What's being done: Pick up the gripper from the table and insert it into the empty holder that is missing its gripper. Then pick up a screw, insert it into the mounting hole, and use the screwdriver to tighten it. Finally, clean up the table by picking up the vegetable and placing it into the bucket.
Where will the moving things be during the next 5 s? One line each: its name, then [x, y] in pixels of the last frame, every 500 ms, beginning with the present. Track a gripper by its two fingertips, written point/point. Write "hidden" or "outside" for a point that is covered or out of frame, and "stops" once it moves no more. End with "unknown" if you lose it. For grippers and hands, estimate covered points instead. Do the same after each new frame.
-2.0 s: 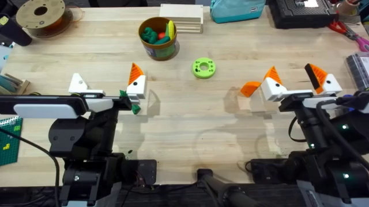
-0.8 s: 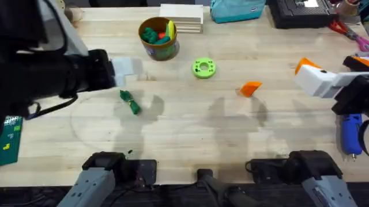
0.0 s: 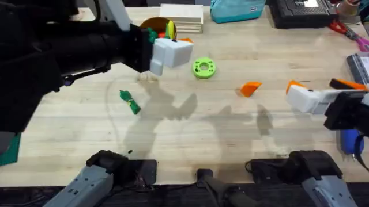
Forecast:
left gripper: [151, 28]/[190, 39] [148, 22]/[195, 41] [145, 14]/[210, 53] [140, 56]/[198, 86] [145, 74]/[193, 95] [146, 77]/[193, 97] [147, 77]/[193, 97] [148, 78]/[194, 98] [157, 81]/[200, 108] [163, 84]/[204, 116] [164, 85]/[205, 117]
right gripper: [291, 81]/[332, 81] [286, 96]/[324, 96] [285, 99]/[323, 99] [285, 99]/[323, 99] [285, 99]/[323, 99] [285, 99]/[323, 99] [286, 95]/[325, 95] [288, 91]/[326, 91] [280, 85]/[312, 83] [259, 89]/[278, 79] [245, 91]/[261, 77]

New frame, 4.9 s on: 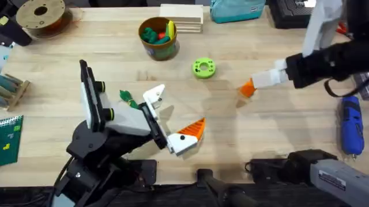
orange ribbed gripper finger: [250, 89] [250, 89] [250, 89] [250, 89] [249, 87] [254, 78] [204, 79] [181, 100] [179, 97] [178, 96] [174, 98]
right gripper: [244, 91]/[261, 76] [246, 93]/[260, 78] [247, 95]/[259, 79] [247, 92]/[256, 82] [249, 89]/[253, 85] [254, 77]/[257, 73] [208, 78]/[208, 74] [189, 99]/[189, 93] [187, 97]/[187, 90] [185, 96]/[186, 89] [182, 97]/[182, 90]

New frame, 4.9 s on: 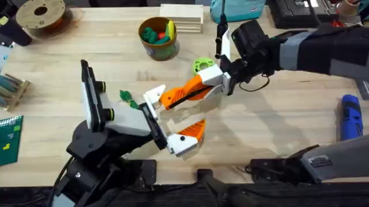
orange ribbed gripper finger: [174, 98] [176, 97] [179, 96] [180, 96] [177, 97] [172, 97] [169, 97] [168, 96] [164, 94] stops
left gripper: [165, 85]/[205, 118] [165, 85]/[205, 118] [165, 85]/[205, 118] [165, 85]/[205, 118] [165, 85]/[205, 118] [164, 85]/[204, 117] [163, 85]/[204, 116] [163, 85]/[204, 116] [160, 84]/[202, 112] stops
right gripper: [182, 97]/[181, 90] [185, 97]/[184, 90] [187, 97]/[187, 91] [189, 97]/[189, 91] [186, 98]/[185, 91] [180, 99]/[180, 92] [177, 99]/[176, 92] [175, 98]/[174, 91] [170, 94]/[169, 88] [168, 93]/[167, 87] [168, 93]/[166, 86]

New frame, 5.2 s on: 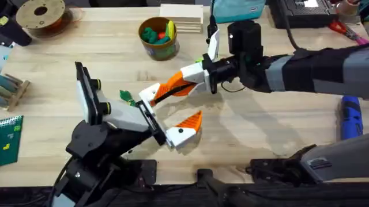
orange ribbed gripper finger: [162, 93] [162, 93] [163, 93] [168, 95] [168, 95] [168, 95] [168, 95] [168, 95] [170, 93] [163, 91] [154, 90]
left gripper: [159, 83]/[201, 110] [159, 83]/[201, 110] [159, 83]/[202, 112] [163, 85]/[204, 116] [164, 85]/[204, 117] [164, 85]/[204, 117] [164, 85]/[204, 118] [164, 85]/[205, 118] [165, 83]/[206, 120] [159, 82]/[201, 110] [152, 79]/[196, 102]
right gripper: [168, 93]/[166, 86] [168, 93]/[166, 86] [169, 92]/[166, 85] [173, 91]/[164, 79] [174, 89]/[164, 77] [174, 91]/[168, 81] [174, 93]/[171, 86] [174, 94]/[171, 87] [178, 91]/[175, 83] [171, 90]/[169, 84] [161, 88]/[158, 81]

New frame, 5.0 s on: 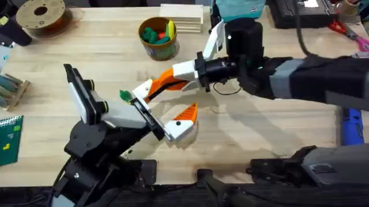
orange ribbed gripper finger: [154, 90] [153, 90] [153, 90] [158, 92] [164, 94] [167, 95] stops
left gripper: [152, 79]/[196, 102] [150, 79]/[195, 101] [150, 79]/[195, 101] [175, 85]/[198, 106] [181, 89]/[202, 114] [185, 91]/[205, 118] stops
right gripper: [161, 88]/[158, 81] [160, 88]/[157, 81] [160, 88]/[157, 80] [164, 91]/[156, 82] [170, 91]/[158, 78] [188, 67]/[180, 50] [213, 49]/[194, 43] [210, 62]/[191, 66] [205, 66]/[192, 73] [201, 68]/[194, 72] [198, 68]/[195, 71]

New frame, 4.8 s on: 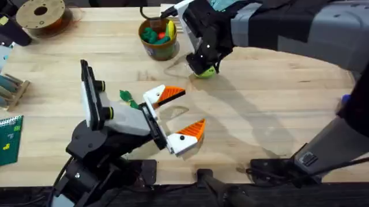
right gripper: [198, 68]/[195, 71] [198, 67]/[195, 70] [184, 60]/[181, 63] [171, 72]/[168, 74] [161, 90]/[158, 93] [161, 91]/[158, 94] [161, 93]/[158, 95] [160, 93]/[157, 95] [161, 93]/[158, 95] [162, 92]/[157, 97] [168, 87]/[150, 102]

